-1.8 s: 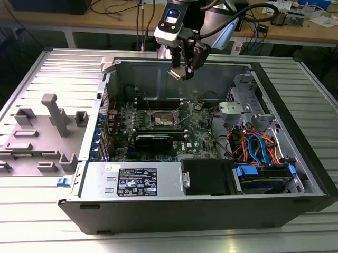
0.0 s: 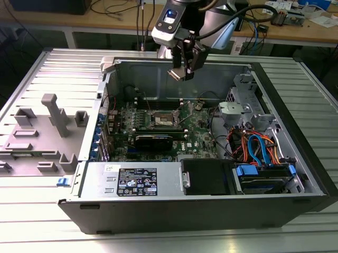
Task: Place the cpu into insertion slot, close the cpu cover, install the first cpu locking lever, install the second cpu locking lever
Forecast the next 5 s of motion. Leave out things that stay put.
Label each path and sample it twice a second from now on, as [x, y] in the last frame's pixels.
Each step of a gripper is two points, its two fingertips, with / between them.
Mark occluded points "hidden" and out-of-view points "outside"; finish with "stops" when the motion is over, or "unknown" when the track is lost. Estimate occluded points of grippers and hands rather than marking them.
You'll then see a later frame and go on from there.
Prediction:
silver cpu chip: [178, 73] [178, 75] [178, 77] [178, 79] stops
gripper: [187, 78]/[177, 68] [187, 80]/[178, 70] [186, 82]/[178, 72] [185, 84]/[179, 74] stops

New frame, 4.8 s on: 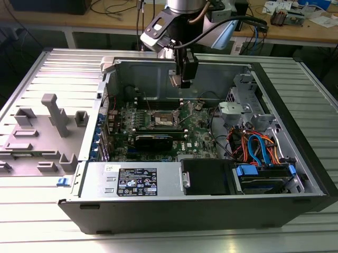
silver cpu chip: [178, 81] [179, 81] [179, 82] [179, 83] [179, 83] [179, 84] [179, 84] [179, 84] [179, 84] [178, 85] [175, 87]
gripper: [184, 86]/[180, 75] [184, 86]/[180, 75] [184, 87]/[181, 76] [183, 89]/[180, 78] [183, 89]/[180, 78] [183, 89]/[181, 78] [183, 90]/[180, 79] [183, 90]/[180, 79] [183, 90]/[180, 79] [182, 90]/[179, 79] [178, 92]/[176, 81]

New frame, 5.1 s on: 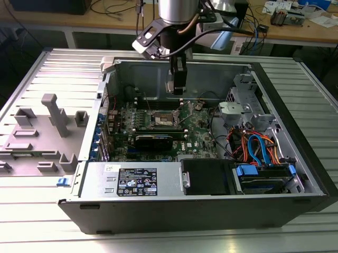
silver cpu chip: [175, 87] [172, 91] [171, 92] [171, 92] [171, 91] [171, 91] [171, 90] stops
gripper: [177, 93]/[176, 82] [175, 96]/[174, 85] [172, 98]/[172, 87] [172, 98]/[172, 87] [172, 98]/[172, 86] [172, 97]/[172, 86] [172, 96]/[171, 85] stops

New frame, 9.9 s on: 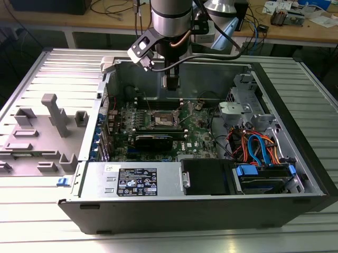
silver cpu chip: [171, 82] [171, 82] [171, 83] [170, 87] [169, 91] [168, 96] [166, 100] [165, 103] stops
gripper: [171, 89]/[171, 76] [171, 88]/[171, 75] [171, 89]/[171, 76] [171, 94]/[170, 82] [169, 100]/[168, 88] [167, 103]/[166, 91] [167, 107]/[166, 95] [166, 109]/[166, 97] stops

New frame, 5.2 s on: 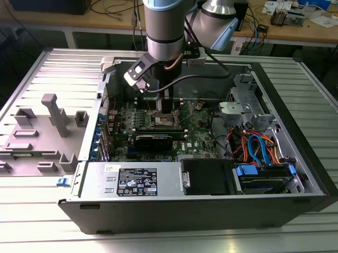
silver cpu chip: [165, 105] [165, 109] [165, 112] [164, 115] [164, 117] stops
gripper: [166, 112]/[166, 100] [166, 115]/[166, 103] [166, 118]/[166, 106] [166, 121]/[165, 109] [165, 122]/[165, 111] stops

